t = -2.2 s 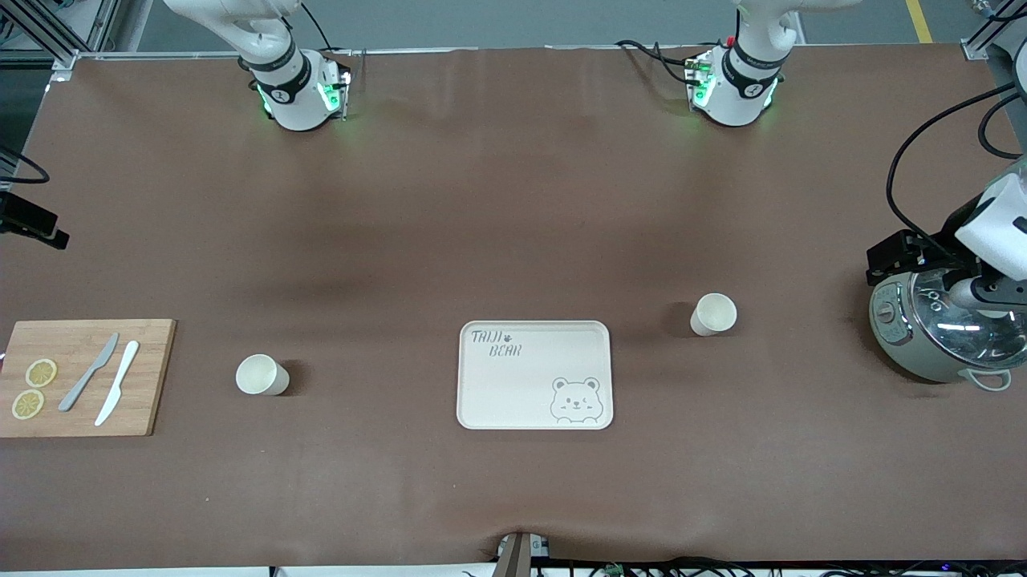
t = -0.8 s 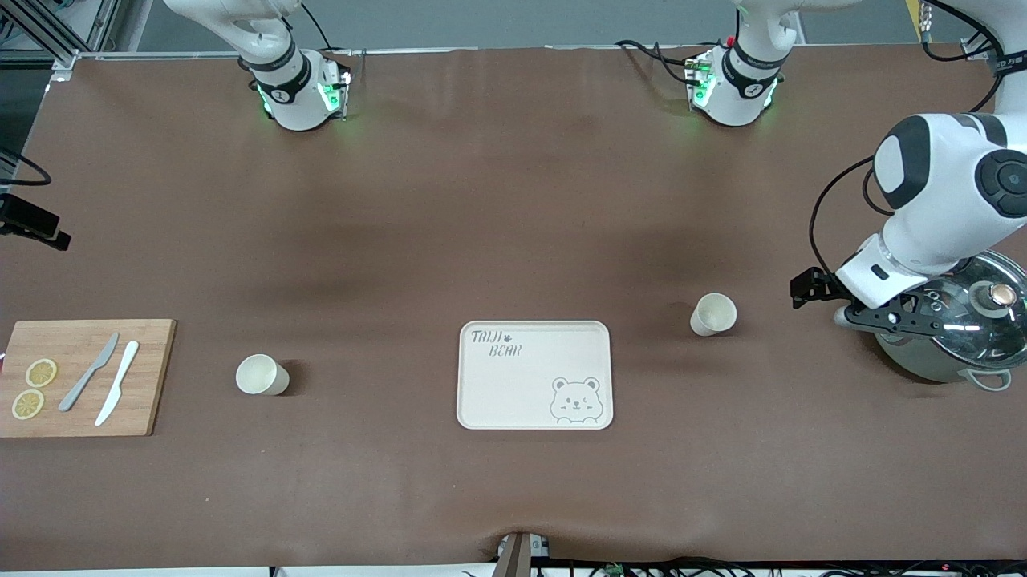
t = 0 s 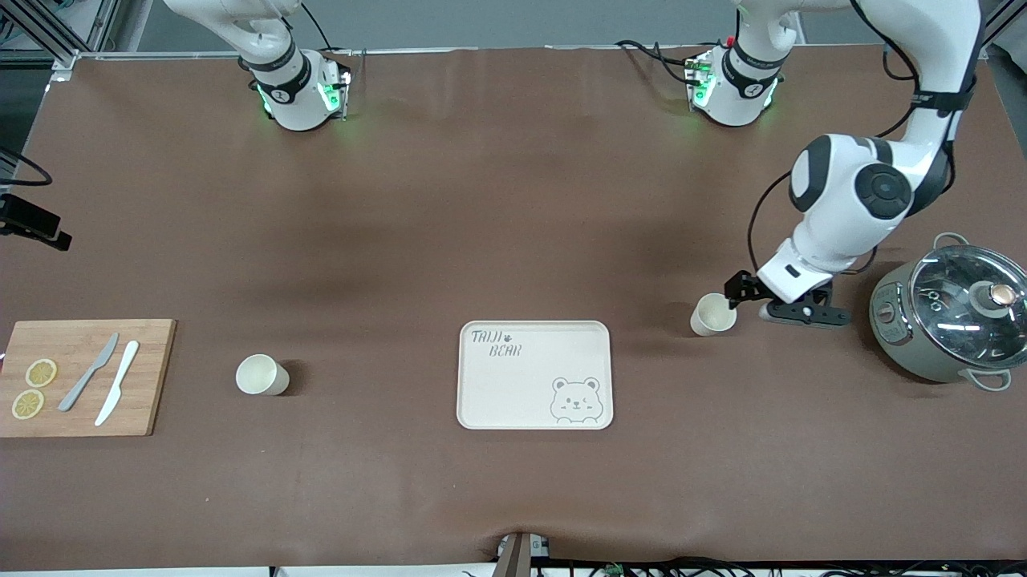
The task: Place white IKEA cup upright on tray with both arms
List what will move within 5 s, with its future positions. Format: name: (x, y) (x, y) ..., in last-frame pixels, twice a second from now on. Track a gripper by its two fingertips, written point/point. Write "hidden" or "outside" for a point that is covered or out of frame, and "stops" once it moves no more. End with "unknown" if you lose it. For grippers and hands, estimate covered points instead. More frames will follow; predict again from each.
white cup: (712, 314) (712, 314) (712, 314) (712, 314) (710, 315) (707, 318) (673, 338) (627, 350) (579, 347) stops
robot's left gripper: (731, 306)/(777, 311) (714, 318)/(758, 323) (713, 321)/(756, 325) (717, 319)/(759, 322) (712, 319)/(740, 320) (720, 322)/(721, 322) (691, 341)/(692, 341) (636, 356)/(638, 356) (581, 347)/(583, 347) stops
robot's right gripper: (1, 243)/(68, 245) (2, 243)/(69, 245) (30, 255)/(94, 255) (99, 309)/(156, 305) (154, 365)/(210, 357) (145, 375)/(200, 361) (174, 384)/(226, 368) (188, 394)/(237, 377) (194, 397)/(242, 379) (200, 395)/(247, 378) (206, 395)/(253, 378)

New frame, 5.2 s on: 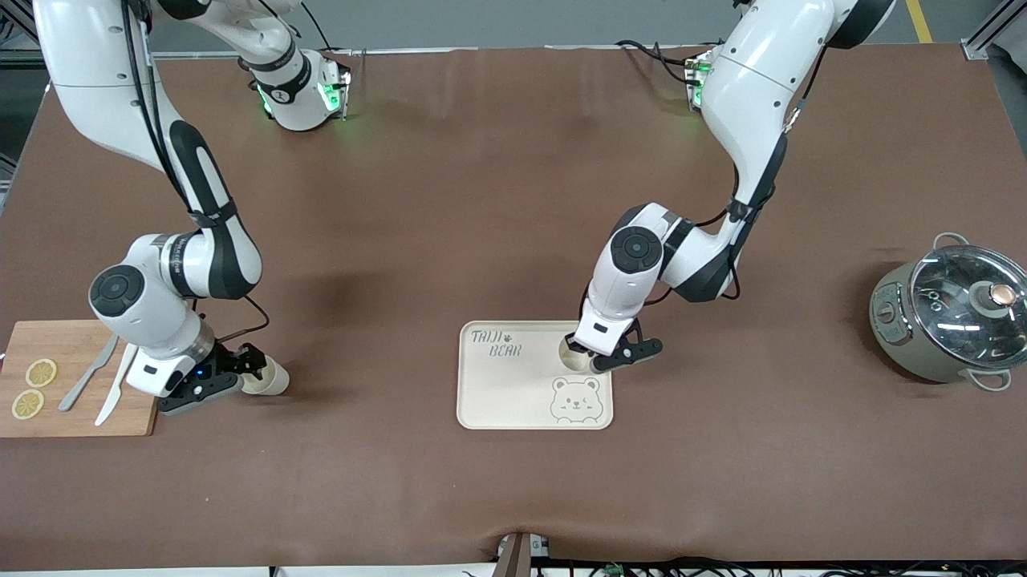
white cup: (263, 375) (265, 375) (265, 373) (265, 373) (265, 373) (266, 373) (267, 373) (278, 374) (331, 374) (447, 352) (488, 356)
robot's left gripper: (589, 351)/(590, 351) (580, 355)/(599, 348) (584, 348)/(627, 330) (647, 349)/(694, 328) (770, 368)/(821, 356) (859, 363)/(911, 358) (899, 359)/(951, 354) (893, 330)/(947, 323) (877, 306)/(938, 301) (859, 294)/(923, 293) (858, 294)/(923, 294)
robot's right gripper: (210, 395)/(257, 377) (216, 392)/(261, 374) (231, 382)/(274, 364) (229, 384)/(273, 366) (227, 388)/(271, 370) (232, 390)/(267, 375) (251, 385)/(254, 384) (258, 384)/(260, 383) (318, 381)/(320, 381) (437, 353)/(439, 354) (477, 362)/(479, 362)

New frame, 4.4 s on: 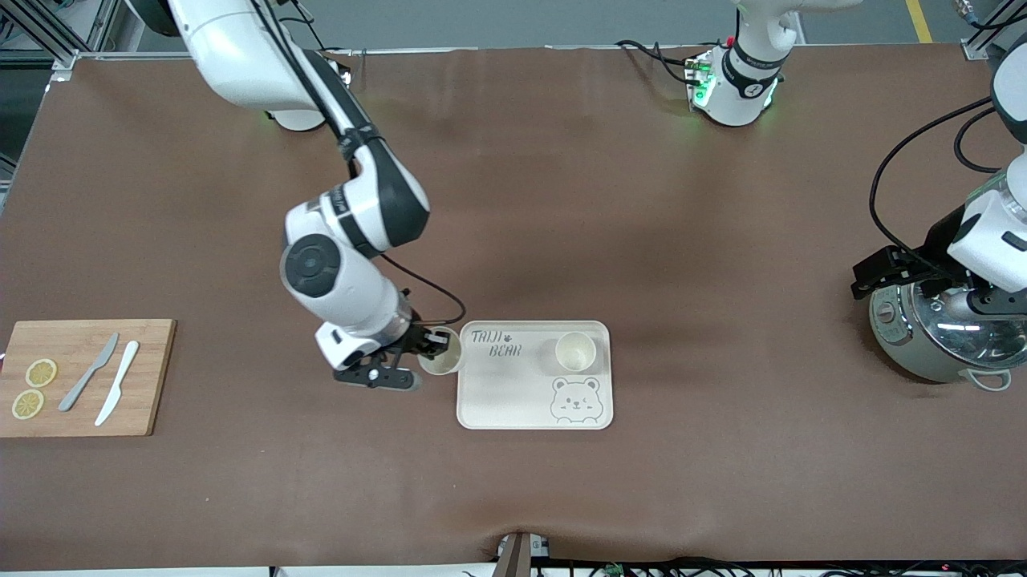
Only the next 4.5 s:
white cup: (440, 351) (481, 355) (505, 360) stops
robot's left gripper: (857, 294)/(921, 293) (855, 294)/(920, 294) (855, 268)/(919, 267) (855, 252)/(923, 256) (857, 260)/(925, 267) (839, 260)/(904, 276) (835, 260)/(899, 276) (847, 263)/(914, 278) stops
robot's right gripper: (427, 353)/(429, 354) (470, 362)/(472, 362) (493, 363)/(494, 363) (490, 367)/(492, 367) (475, 370)/(503, 373) (428, 345)/(478, 351) (239, 243)/(302, 246) (81, 244)/(142, 245) (84, 247)/(145, 249) (78, 252)/(138, 253)

